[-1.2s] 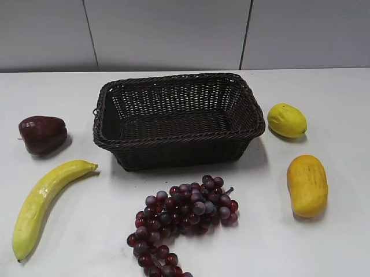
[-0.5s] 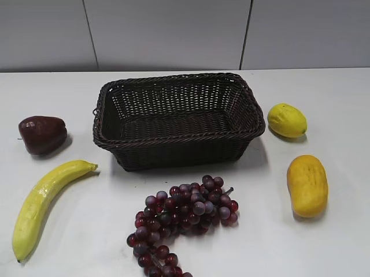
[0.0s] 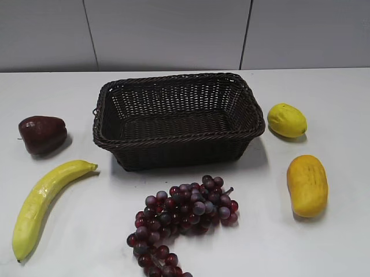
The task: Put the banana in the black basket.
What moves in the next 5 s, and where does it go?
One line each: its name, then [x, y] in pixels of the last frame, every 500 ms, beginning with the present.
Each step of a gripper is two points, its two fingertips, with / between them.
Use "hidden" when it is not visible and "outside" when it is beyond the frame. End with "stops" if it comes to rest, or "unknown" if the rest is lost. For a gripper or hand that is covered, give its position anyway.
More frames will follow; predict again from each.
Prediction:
yellow banana: [42, 201] [42, 201] [42, 201] [42, 202] [40, 203] [43, 163] [49, 94] [57, 30] [123, 60] [158, 94] [171, 123]
black robot gripper: outside [16, 158]/[18, 144] [39, 179]/[31, 168] [55, 197]/[39, 187] [55, 200]/[38, 190] [58, 160]/[39, 150] [63, 91]/[42, 82] [71, 26]/[48, 19] [133, 67]/[116, 55] [156, 94]/[151, 79] [146, 101]/[155, 85]

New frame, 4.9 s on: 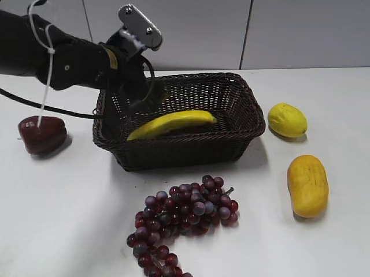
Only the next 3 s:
black robot gripper: [152, 109]/[162, 92] [115, 60]/[120, 49] outside outside outside outside outside

